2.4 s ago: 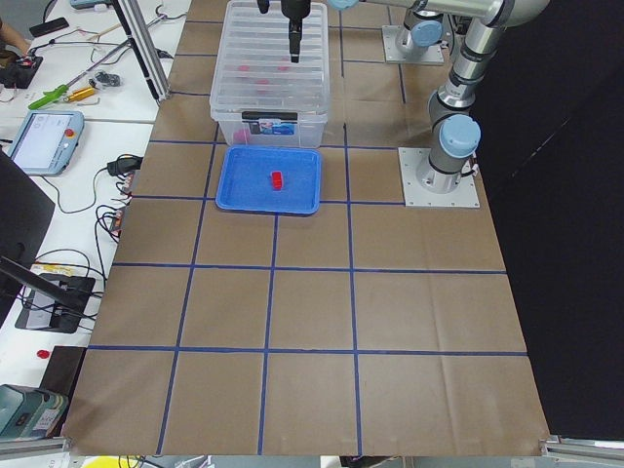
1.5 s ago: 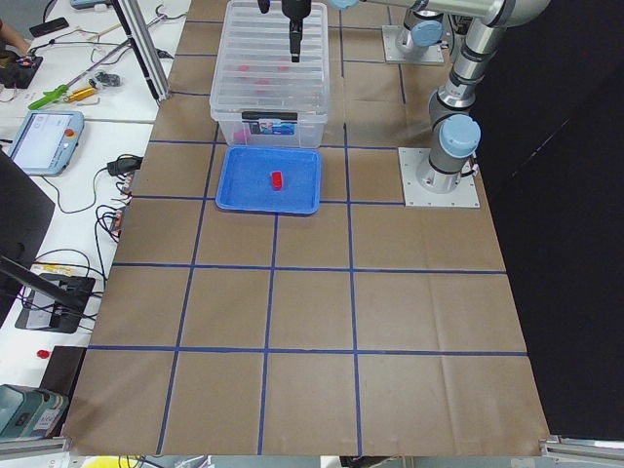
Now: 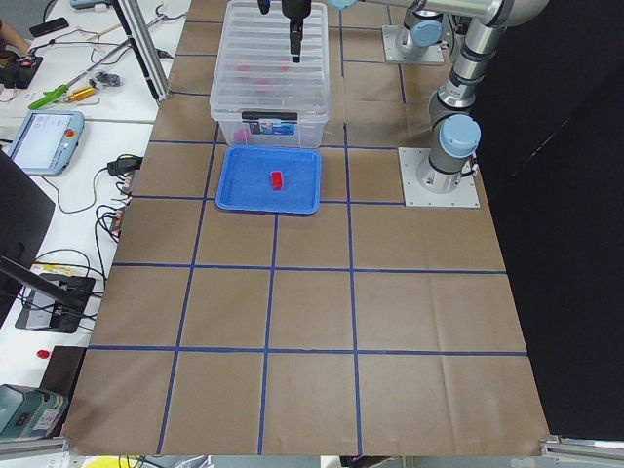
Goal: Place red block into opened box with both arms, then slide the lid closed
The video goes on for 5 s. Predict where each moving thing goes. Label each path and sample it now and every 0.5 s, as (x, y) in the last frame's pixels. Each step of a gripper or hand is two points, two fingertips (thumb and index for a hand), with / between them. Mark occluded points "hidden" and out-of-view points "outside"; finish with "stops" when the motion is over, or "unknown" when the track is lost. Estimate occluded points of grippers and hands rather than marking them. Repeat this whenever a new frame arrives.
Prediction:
clear plastic box lid: (272, 55) (272, 55) (272, 54) (273, 54) (273, 54) (274, 42) (275, 29) (275, 23) (276, 18) stops
black two-finger gripper: (295, 62)/(295, 55) (303, 63)/(303, 55) (306, 64)/(306, 56) (305, 64)/(305, 56) (304, 64)/(304, 57) (302, 65)/(303, 56) (299, 66)/(302, 56) (293, 79)/(305, 64) (287, 93)/(308, 73) (273, 109)/(305, 102) (267, 139)/(298, 134)

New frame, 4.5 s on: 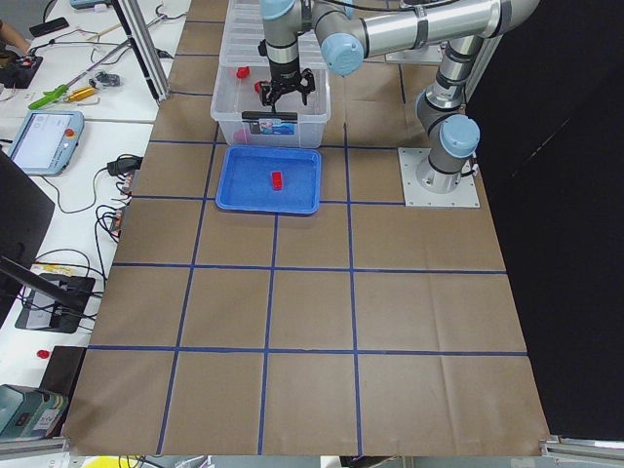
red block: (277, 180) (277, 180) (277, 180) (276, 179) (274, 175) (272, 171) (275, 143) (278, 114) (280, 93) hidden hidden
black two-finger gripper: (272, 110)/(305, 104) (266, 141)/(298, 137) (262, 167)/(292, 164) (261, 177)/(288, 173) (264, 174)/(283, 171) (266, 171)/(278, 169) (269, 143)/(281, 141) (272, 114)/(284, 113) (274, 97)/(286, 96) (274, 112)/(286, 111) (274, 105)/(290, 104)
human hand: (30, 51)/(28, 56) (30, 51)/(28, 56) (31, 41)/(32, 43) (36, 21)/(42, 16) (40, 20)/(47, 16) (45, 20)/(52, 17) (45, 20)/(52, 17) (44, 20)/(51, 17) (44, 20)/(51, 18) (45, 20)/(54, 18) (42, 25)/(50, 23)

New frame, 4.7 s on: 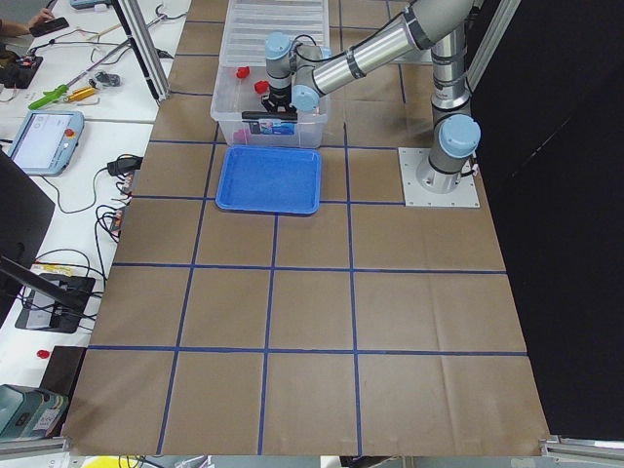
clear plastic box lid: (276, 18) (276, 18) (276, 18) (276, 18) (276, 18) (276, 18) (275, 22) (275, 29) (274, 37) (273, 43) (273, 50)
black two-finger gripper: (274, 118)/(286, 117) (274, 96)/(293, 94) (274, 75)/(299, 71) (276, 60)/(303, 55) (281, 60)/(297, 54) (287, 61)/(292, 54) (290, 61)/(291, 54) (293, 61)/(294, 54) stops
human hand: (46, 20)/(55, 18) (40, 30)/(46, 28) (34, 40)/(38, 38) (29, 47)/(32, 45) stops

